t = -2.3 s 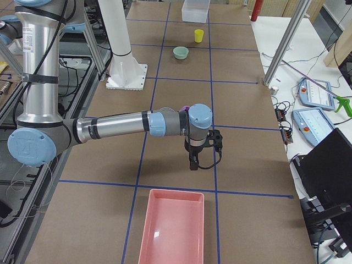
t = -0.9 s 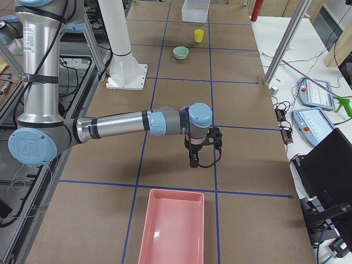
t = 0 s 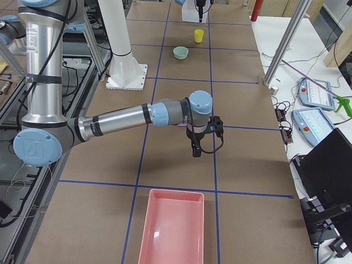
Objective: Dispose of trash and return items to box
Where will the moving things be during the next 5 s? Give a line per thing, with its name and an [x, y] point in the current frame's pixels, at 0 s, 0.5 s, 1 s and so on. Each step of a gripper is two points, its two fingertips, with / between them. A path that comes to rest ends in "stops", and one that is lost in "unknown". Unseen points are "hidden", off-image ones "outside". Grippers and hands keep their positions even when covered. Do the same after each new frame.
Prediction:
yellow cup: [199, 36] [199, 36] [199, 36] [198, 36] hidden hidden hidden hidden hidden [191, 6] [192, 7]
robot's left gripper: [199, 13]/[199, 19] [198, 21]/[198, 27] [199, 25]/[199, 30] [198, 28]/[198, 29] [199, 22]/[199, 23] [202, 3]/[201, 3] outside outside outside outside outside

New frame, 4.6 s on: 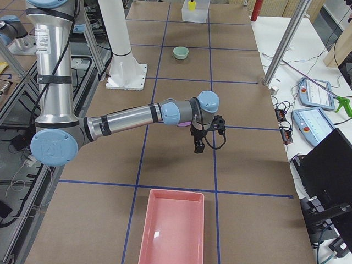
purple cloth: [187, 116] [187, 116] [187, 116] [187, 116] [187, 116] [189, 123] [193, 138] [192, 158] [183, 184] [174, 210] [171, 222]
robot's left gripper: outside outside outside outside [190, 3]/[191, 7] [187, 19]/[188, 24] [184, 32]/[185, 38] [185, 39]/[186, 44] [185, 40]/[186, 46] [184, 44]/[185, 49] [183, 45]/[184, 49]
robot's right gripper: [193, 136]/[197, 152] [193, 132]/[195, 148] [191, 118]/[191, 132] [183, 106]/[184, 118] [182, 108]/[182, 115] [189, 110]/[189, 110] [194, 122]/[194, 123] [188, 159]/[188, 159] [173, 197]/[173, 198] [168, 200]/[170, 213] [169, 193]/[172, 217]

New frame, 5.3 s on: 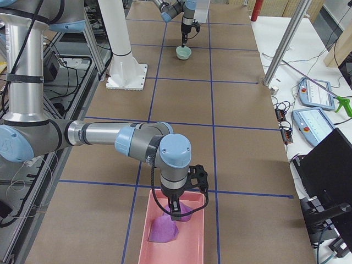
light green bowl: [183, 53] [188, 36] [193, 20] [197, 6] [199, 6] [201, 7] [201, 8] [201, 9] [201, 11] stops
robot's left gripper: [182, 45]/[182, 45] [187, 30]/[187, 30] [194, 8]/[194, 8] outside outside outside outside [200, 1]/[200, 1] [201, 2]/[201, 2] outside/[204, 2] outside
robot's right gripper: [170, 192]/[174, 216] [173, 191]/[177, 214] [179, 185]/[184, 208] [197, 155]/[200, 175] [202, 123]/[203, 140] [201, 118]/[202, 134] [200, 116]/[202, 132] [200, 108]/[201, 123] [199, 107]/[200, 122] [199, 107]/[200, 122] [197, 110]/[198, 125]

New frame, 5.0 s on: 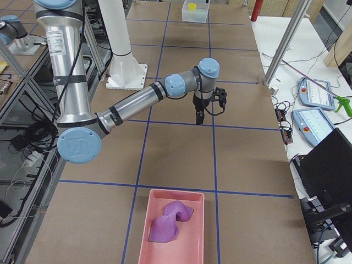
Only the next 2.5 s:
robot's left gripper: outside [200, 4]/[199, 9] [194, 2]/[192, 8] [193, 0]/[190, 6] outside/[192, 0] outside
robot's right gripper: [197, 110]/[198, 125] [195, 117]/[196, 131] [193, 125]/[194, 140] [192, 129]/[193, 144] [192, 134]/[195, 150] [192, 137]/[194, 153]

